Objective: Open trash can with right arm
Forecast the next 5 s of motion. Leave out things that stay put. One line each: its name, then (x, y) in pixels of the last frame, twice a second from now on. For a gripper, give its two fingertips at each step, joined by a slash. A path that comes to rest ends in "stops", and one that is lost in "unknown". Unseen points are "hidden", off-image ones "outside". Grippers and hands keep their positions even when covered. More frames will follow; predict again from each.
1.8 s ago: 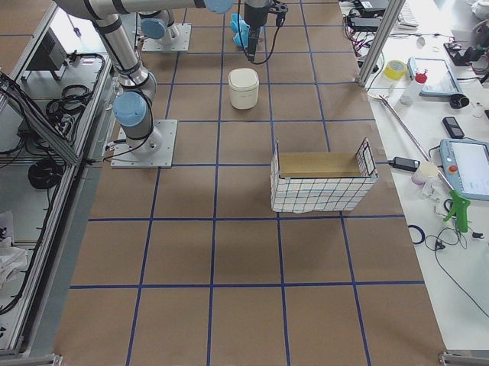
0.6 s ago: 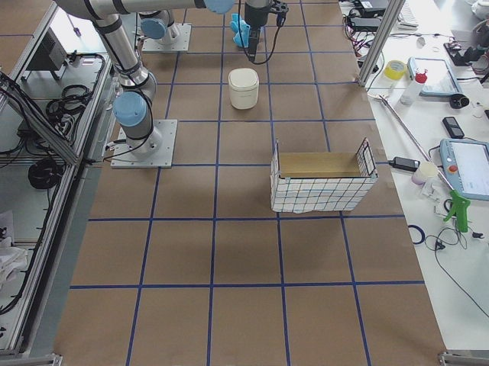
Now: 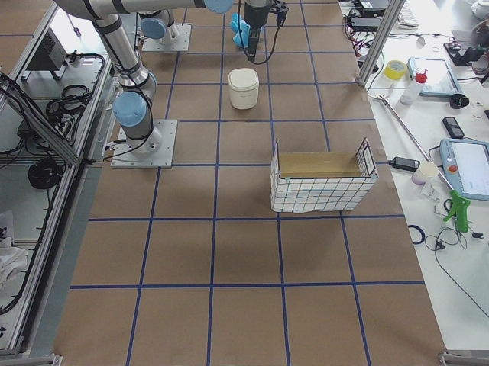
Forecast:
black robot gripper: (251, 61)/(251, 57) (251, 61)/(251, 57) (251, 61)/(251, 57) (251, 61)/(251, 58) (251, 62)/(251, 58) (250, 63)/(250, 59) (250, 64)/(250, 60) (249, 64)/(249, 61) (248, 64)/(248, 61) (247, 64)/(247, 62) (246, 71)/(246, 69)

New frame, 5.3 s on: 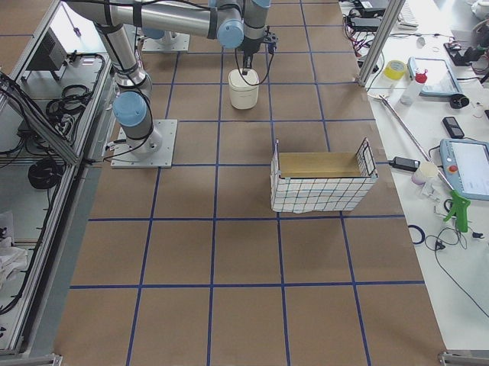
black robot gripper: (245, 75)/(245, 73) (245, 79)/(245, 77) (245, 82)/(245, 81) (245, 84)/(245, 82) (245, 85)/(245, 83) (245, 85)/(245, 84) (245, 85)/(245, 84) (245, 85)/(245, 83) (248, 74)/(248, 73) (250, 64)/(250, 63) (253, 62)/(253, 61)

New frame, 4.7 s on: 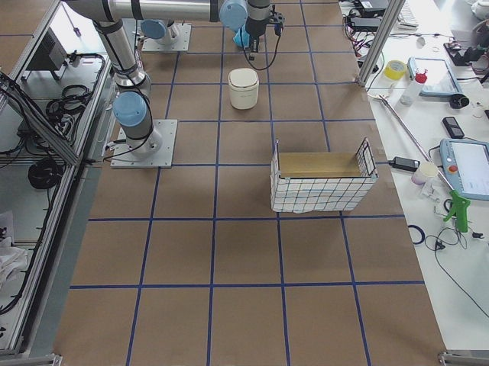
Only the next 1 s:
cream trash can lid: (243, 77) (242, 72) (242, 67)

